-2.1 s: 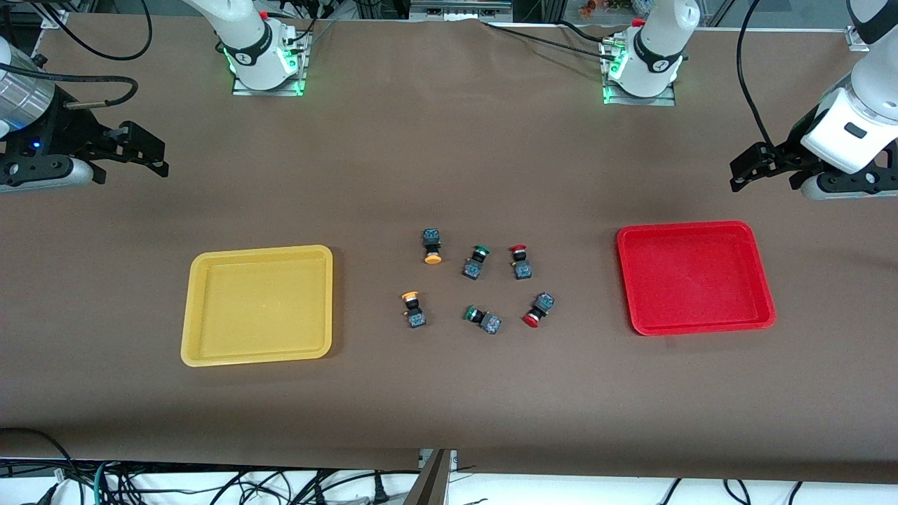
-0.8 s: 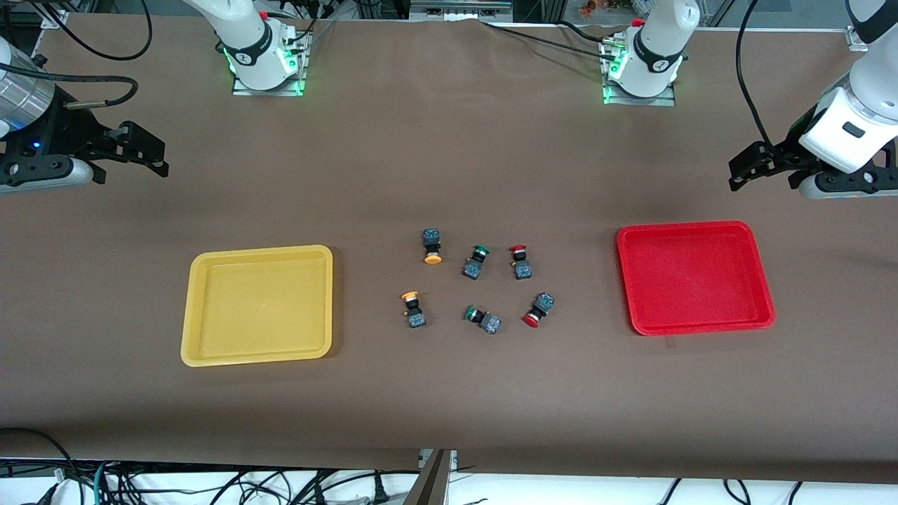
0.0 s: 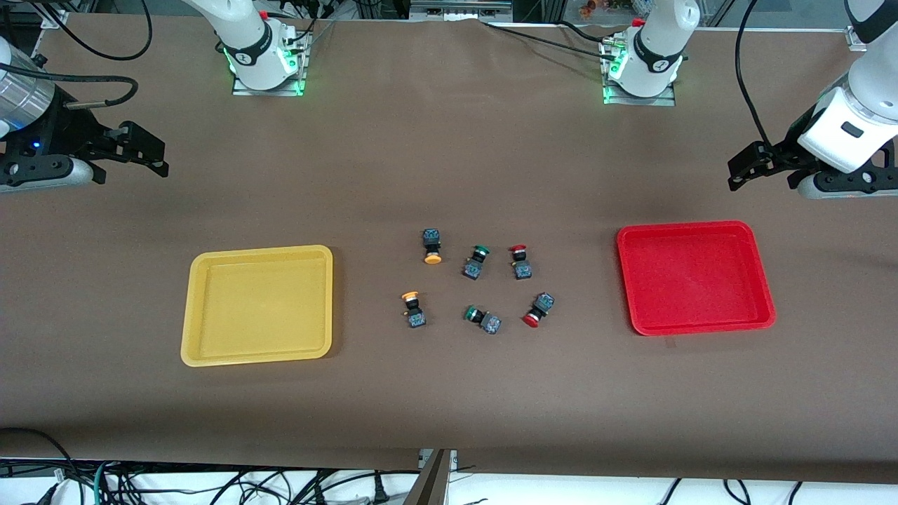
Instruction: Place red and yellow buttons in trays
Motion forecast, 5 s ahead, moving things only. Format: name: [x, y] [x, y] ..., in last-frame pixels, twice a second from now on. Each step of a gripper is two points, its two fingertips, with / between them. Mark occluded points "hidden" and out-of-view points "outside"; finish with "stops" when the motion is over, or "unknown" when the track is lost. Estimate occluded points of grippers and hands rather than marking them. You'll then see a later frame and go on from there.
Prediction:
robot's left gripper: [732, 185]/[787, 183] [731, 185]/[786, 183] [725, 177]/[779, 175] [671, 187]/[723, 194] [566, 283]/[609, 296] [526, 295]/[561, 314] [517, 295]/[547, 313] [536, 302]/[550, 310] [622, 285]/[639, 293] [666, 273]/[682, 279] [643, 275]/[662, 283]
robot's right gripper: [108, 179]/[165, 173] [108, 179]/[165, 173] [108, 179]/[165, 173] [106, 180]/[163, 174] [117, 182]/[173, 175] [195, 218]/[244, 209] [293, 271]/[337, 262] [370, 308]/[412, 302] [388, 312]/[427, 307] [398, 315]/[430, 310] [402, 315]/[421, 313]

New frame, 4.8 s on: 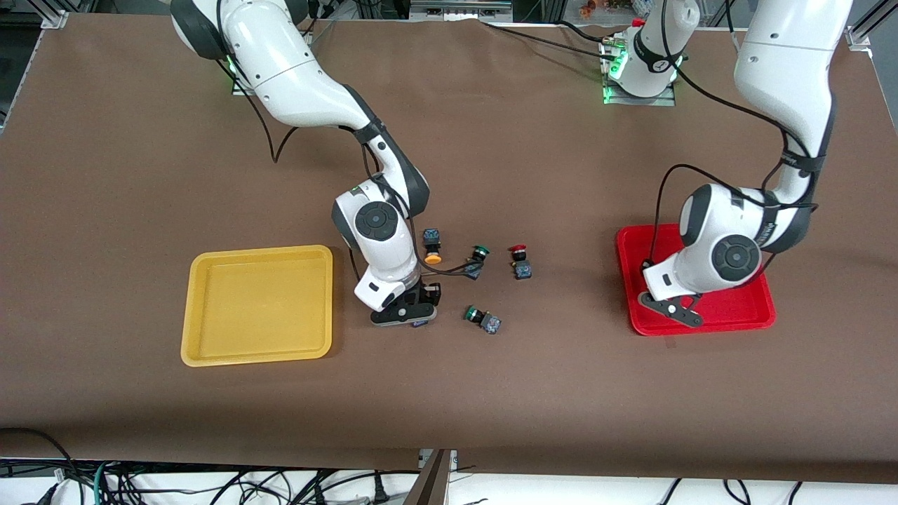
red push button: [521, 262] [521, 262] [521, 262] hidden hidden hidden hidden [715, 274] [706, 279] stops
yellow push button: [414, 309] hidden hidden hidden [290, 309] stops
robot's left gripper: [650, 278]/[665, 285] [641, 270]/[673, 285] [567, 244]/[608, 251] [498, 260]/[534, 259] [505, 263]/[530, 263] [529, 263]/[547, 262] [649, 260]/[670, 265] [711, 274]/[729, 281] [696, 276]/[725, 290] [700, 232]/[749, 246] [770, 203]/[832, 202]
robot's right gripper: [403, 315]/[425, 312] [393, 315]/[411, 313] [311, 311]/[331, 305] [279, 315]/[299, 308] [276, 301]/[315, 291] [350, 265]/[389, 263] [399, 234]/[436, 237] [415, 234]/[448, 237] [422, 237]/[440, 238] [394, 251]/[410, 250] [312, 275]/[329, 271]

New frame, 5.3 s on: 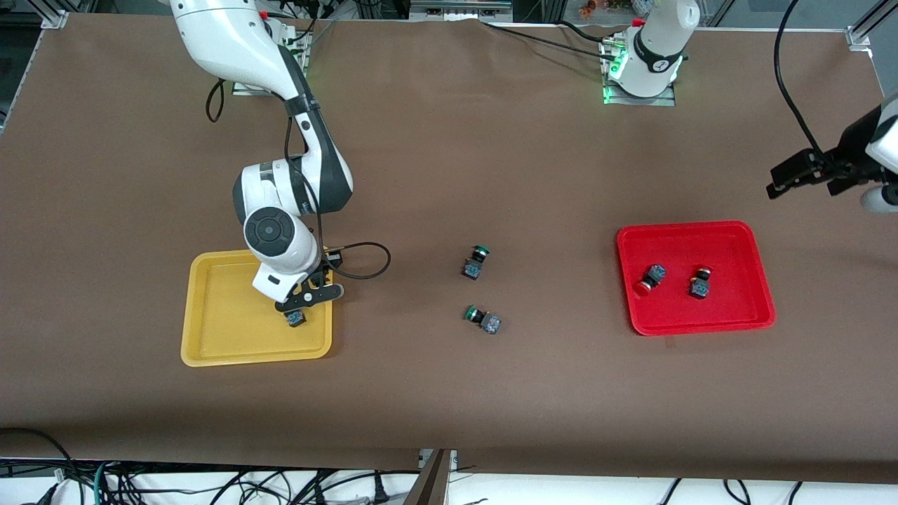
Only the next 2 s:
robot's left gripper: [770, 193]/[826, 189] [760, 178]/[815, 175] [757, 176]/[811, 172] stops
robot's right gripper: [307, 275]/[323, 271] [289, 281]/[316, 276] [271, 278]/[314, 270] [211, 211]/[260, 202] [170, 181]/[222, 172]

